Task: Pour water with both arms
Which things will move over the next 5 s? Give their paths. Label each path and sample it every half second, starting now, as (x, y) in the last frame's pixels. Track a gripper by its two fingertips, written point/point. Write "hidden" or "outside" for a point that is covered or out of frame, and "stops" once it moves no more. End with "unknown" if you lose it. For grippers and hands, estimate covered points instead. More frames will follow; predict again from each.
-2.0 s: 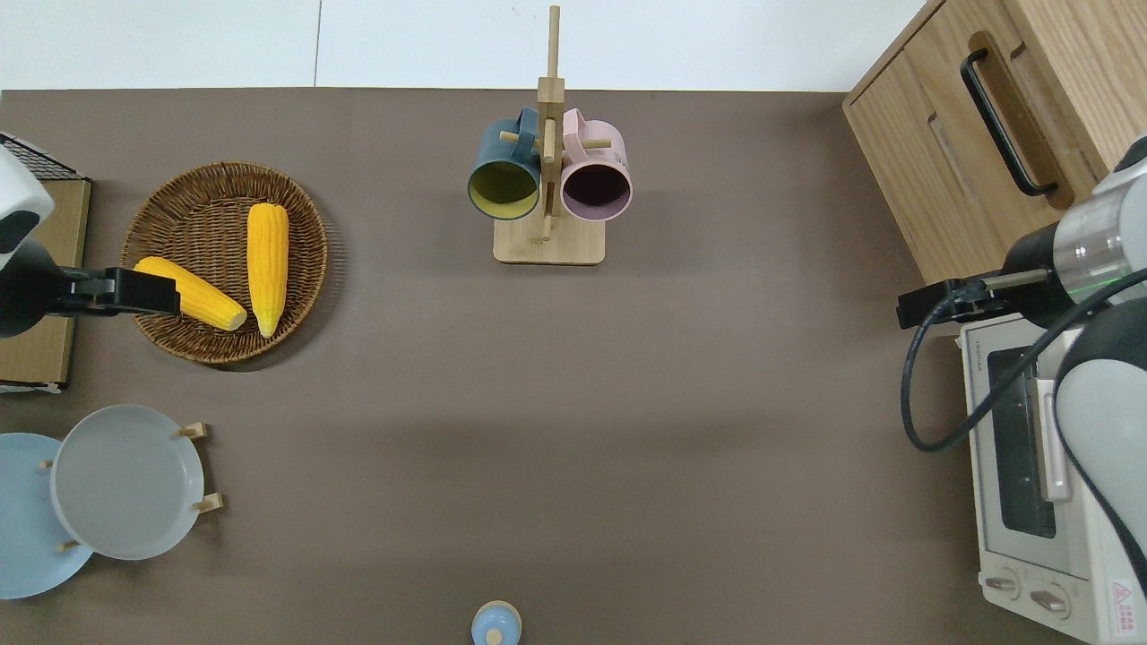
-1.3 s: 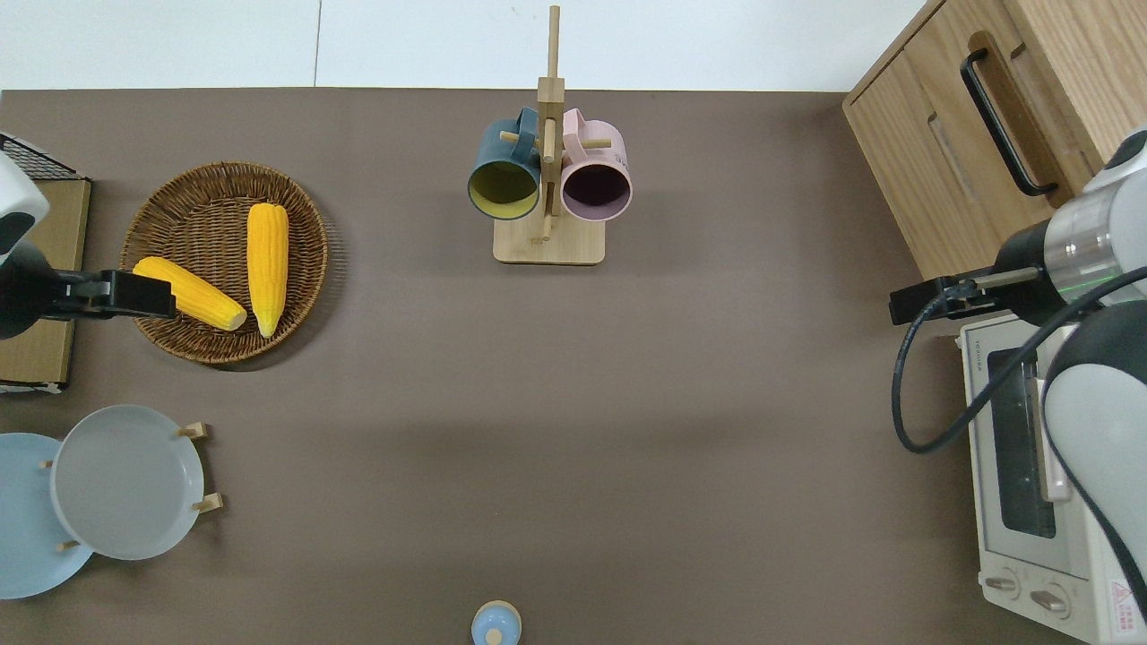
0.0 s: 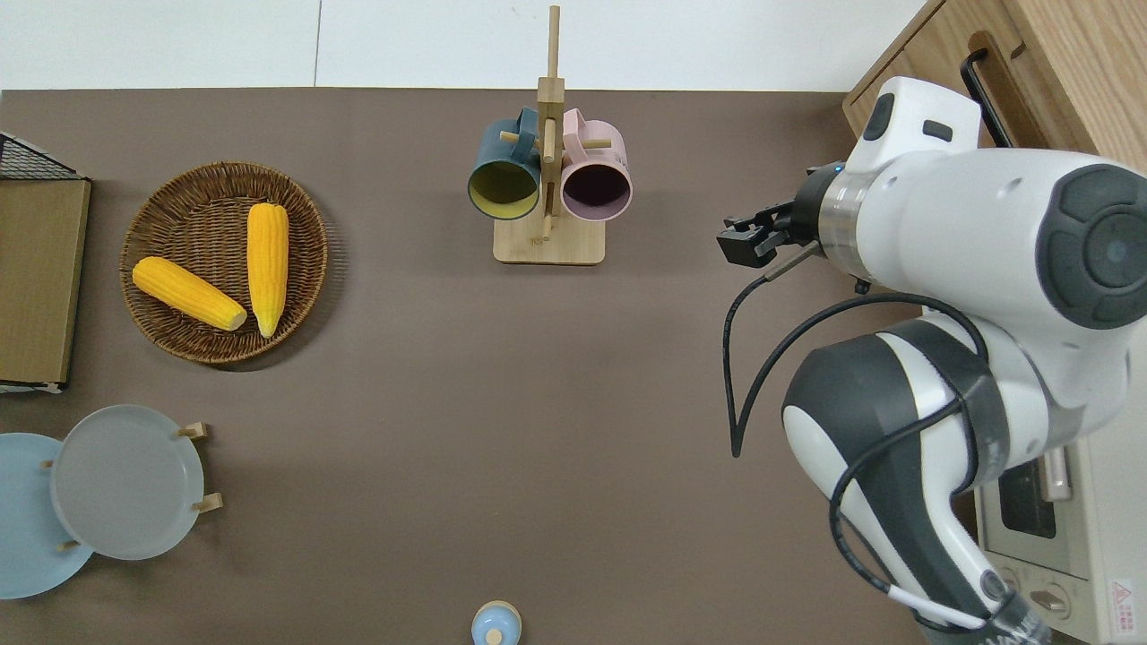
right gripper: (830, 220)/(842, 256) (772, 211)/(790, 243) (715, 202)/(739, 229) (660, 193)/(689, 217) (652, 193)/(681, 217) (643, 193)/(673, 217) (636, 192)/(667, 216) (635, 185)/(666, 210) (628, 185)/(660, 211) (618, 185)/(650, 209) (612, 185)/(645, 207)

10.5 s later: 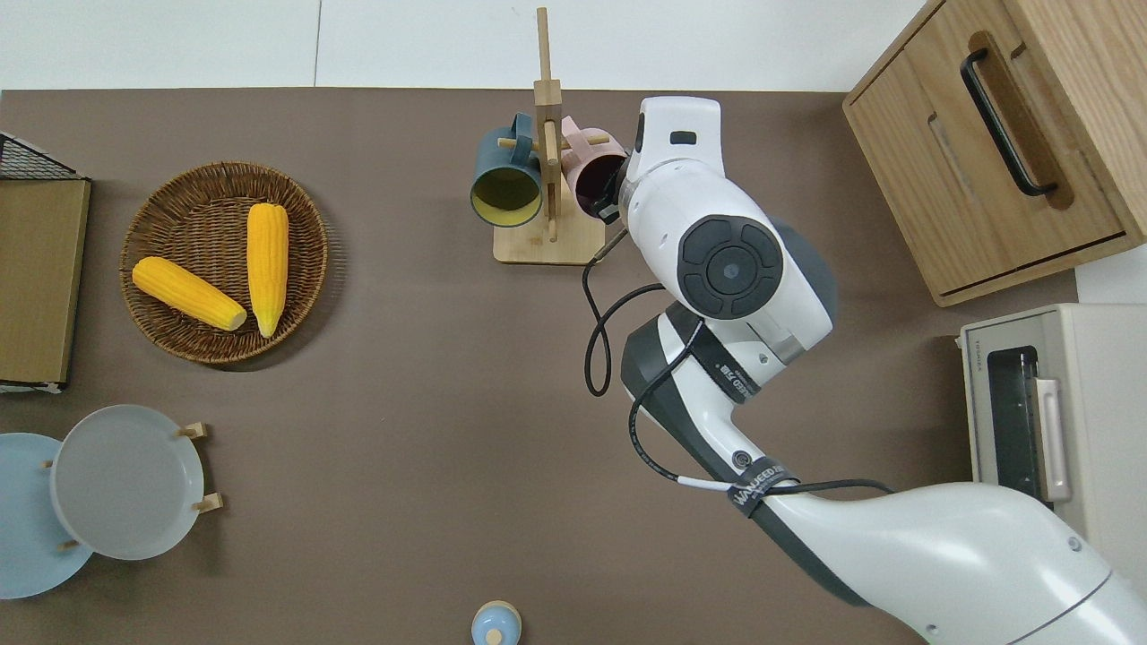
pink mug: (597, 170) (598, 168) (599, 167) (603, 169) (608, 170) (621, 169) (644, 167) (674, 168) (699, 193) (725, 217) (721, 245)
right gripper: (622, 185)/(631, 190) (624, 183)/(633, 188) (626, 181)/(635, 186) (629, 182)/(637, 187) (633, 183)/(642, 188) (646, 181)/(655, 186) (671, 179)/(680, 185) (701, 181)/(710, 186) (730, 204)/(740, 209) (760, 228)/(770, 232) (758, 256)/(769, 259)

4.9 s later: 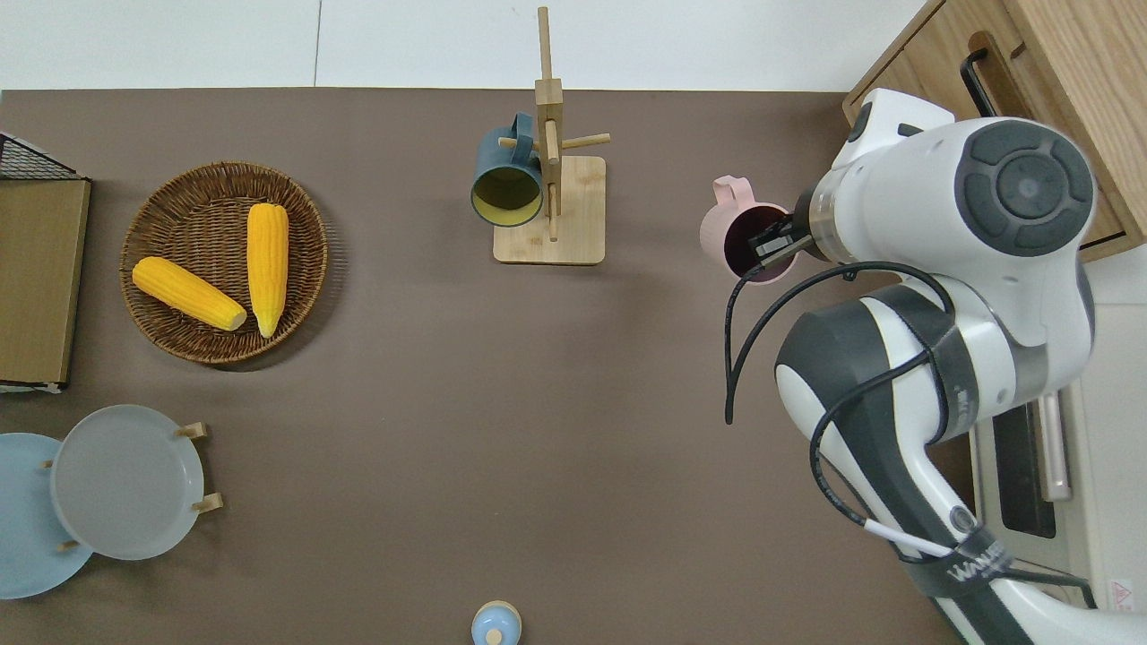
pink mug: (744, 235) (657, 272) (576, 309) (491, 349) (396, 392) (360, 400) (347, 400) (344, 398) stops
white bottle with silver neck: hidden hidden hidden (15, 303) (54, 302) (83, 335) (94, 347) (98, 353) (100, 358) (111, 389) (130, 424)
left gripper: outside outside outside outside (76, 282)/(39, 332) (107, 315)/(67, 366) (119, 329)/(78, 378) (123, 334)/(82, 383) (125, 339)/(83, 387) (137, 371)/(94, 418) (157, 410)/(112, 455)
right gripper: (781, 245)/(792, 249) (694, 285)/(706, 287) (612, 324)/(625, 326) (524, 367)/(536, 371) (422, 411)/(432, 417) (379, 420)/(389, 426) (364, 419)/(373, 426) (359, 418)/(368, 425) (357, 416)/(366, 424) (352, 413)/(367, 424) (347, 408)/(371, 425)

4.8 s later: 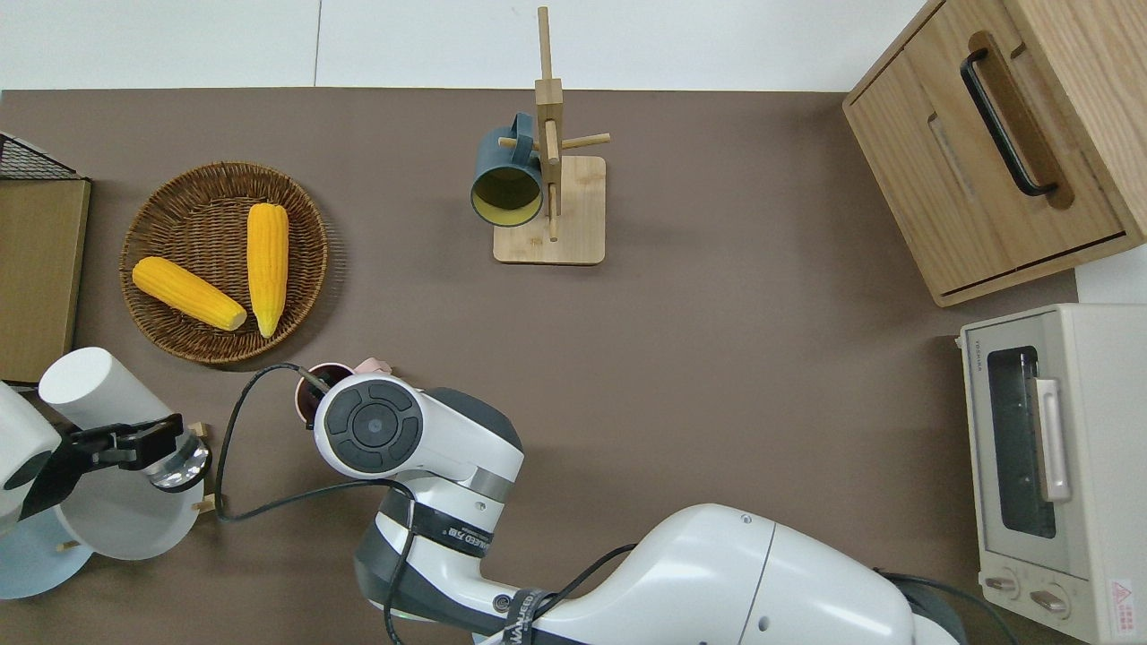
white bottle with silver neck: (122, 417) (142, 434) (176, 442) (210, 450) (245, 462) (269, 462) (280, 459) stops
left gripper: (149, 401)/(104, 448) (171, 423)/(124, 465) (205, 434)/(155, 471) (240, 444)/(189, 477) (276, 457)/(222, 485) (298, 460)/(244, 481) (308, 459)/(253, 475) (314, 457)/(259, 469) (320, 455)/(265, 463) (317, 456)/(261, 461) (313, 456)/(256, 458)
right gripper: (348, 410)/(369, 425) (346, 405)/(374, 425) (373, 370)/(403, 390) (494, 322)/(526, 339) (630, 291)/(665, 301) (768, 277)/(804, 280) (866, 271)/(895, 279) (942, 266)/(961, 287) (1019, 260)/(1027, 295) (1031, 255)/(1038, 291) (1044, 242)/(1051, 278)

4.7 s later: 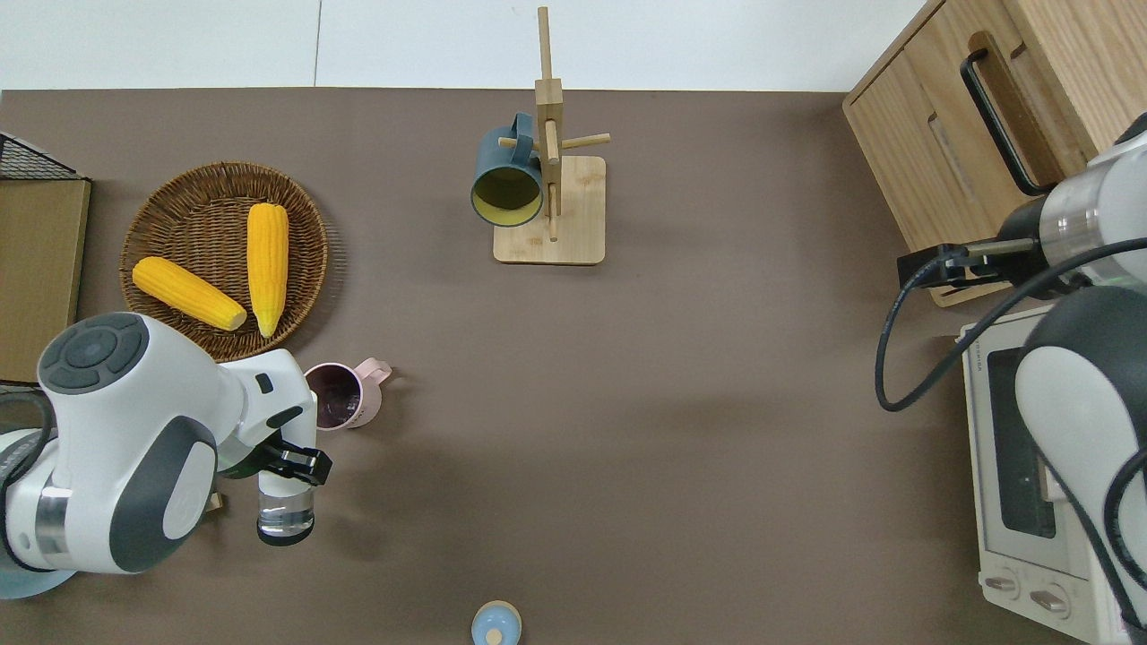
white bottle with silver neck: (287, 459) (283, 457) (283, 459) (283, 462) (282, 465) (282, 468) (287, 468) (292, 468) (276, 464) (205, 412) (125, 351)
left gripper: (315, 457)/(258, 460) (312, 455)/(255, 457) (312, 457)/(255, 459) (311, 460)/(254, 461) (311, 463)/(253, 464) (310, 466)/(253, 466) (315, 468)/(258, 474) (319, 469)/(263, 481) (305, 465)/(249, 482) (231, 406)/(182, 433) (149, 339)/(107, 377)
right gripper: (1032, 253)/(1039, 288) (1052, 235)/(1059, 271) stops

